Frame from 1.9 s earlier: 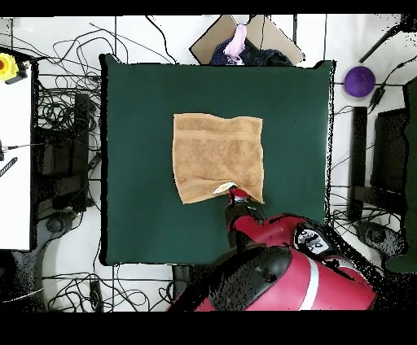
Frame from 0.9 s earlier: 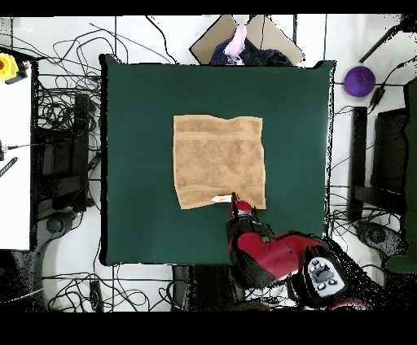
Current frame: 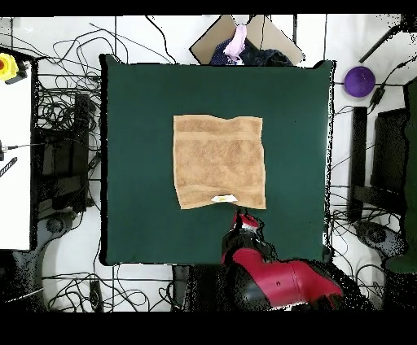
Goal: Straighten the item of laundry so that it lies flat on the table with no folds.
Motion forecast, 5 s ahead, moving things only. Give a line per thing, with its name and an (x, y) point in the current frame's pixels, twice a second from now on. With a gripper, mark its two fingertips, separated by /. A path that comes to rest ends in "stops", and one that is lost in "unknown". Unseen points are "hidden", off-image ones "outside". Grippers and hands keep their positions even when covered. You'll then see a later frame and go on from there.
gripper: (236, 213)/(236, 213) (237, 216)/(237, 216) (190, 211)/(190, 211) (189, 182)/(189, 182) (196, 164)/(196, 164) (179, 150)/(179, 150) (172, 145)/(172, 145) (166, 136)/(166, 136) (160, 141)/(160, 141) (183, 146)/(183, 146) (233, 148)/(233, 148)

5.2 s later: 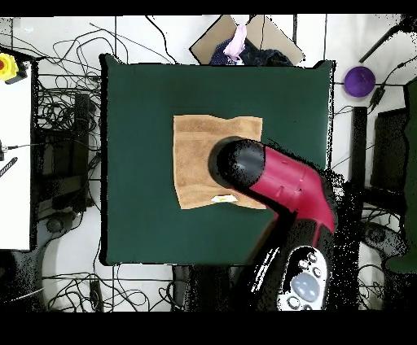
gripper: (256, 153)/(256, 153) (266, 159)/(266, 159) (238, 158)/(238, 158) (201, 162)/(201, 162) (197, 163)/(197, 163) (198, 166)/(198, 166) (191, 167)/(191, 167) (191, 164)/(191, 164) (194, 165)/(194, 165) (193, 165)/(193, 165) (187, 171)/(187, 171)

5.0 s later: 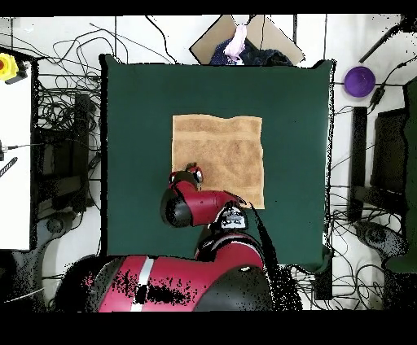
gripper: (189, 167)/(189, 167) (188, 183)/(188, 183) (200, 186)/(200, 186) (200, 196)/(200, 196) (198, 197)/(198, 197) (195, 193)/(195, 193) (200, 190)/(200, 190) (201, 193)/(201, 193) (202, 211)/(202, 211) (210, 207)/(210, 207) (215, 192)/(215, 192)

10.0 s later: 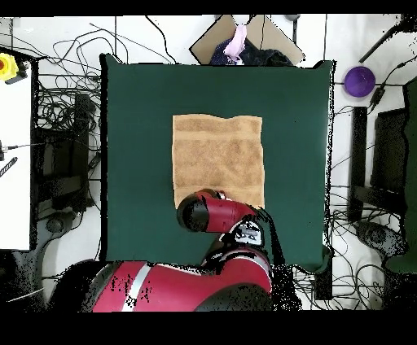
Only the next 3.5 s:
gripper: (214, 196)/(214, 196) (211, 207)/(211, 207) (210, 207)/(210, 207) (209, 207)/(209, 207) (208, 207)/(208, 207) (208, 209)/(208, 209) (208, 212)/(208, 212) (208, 219)/(208, 219)

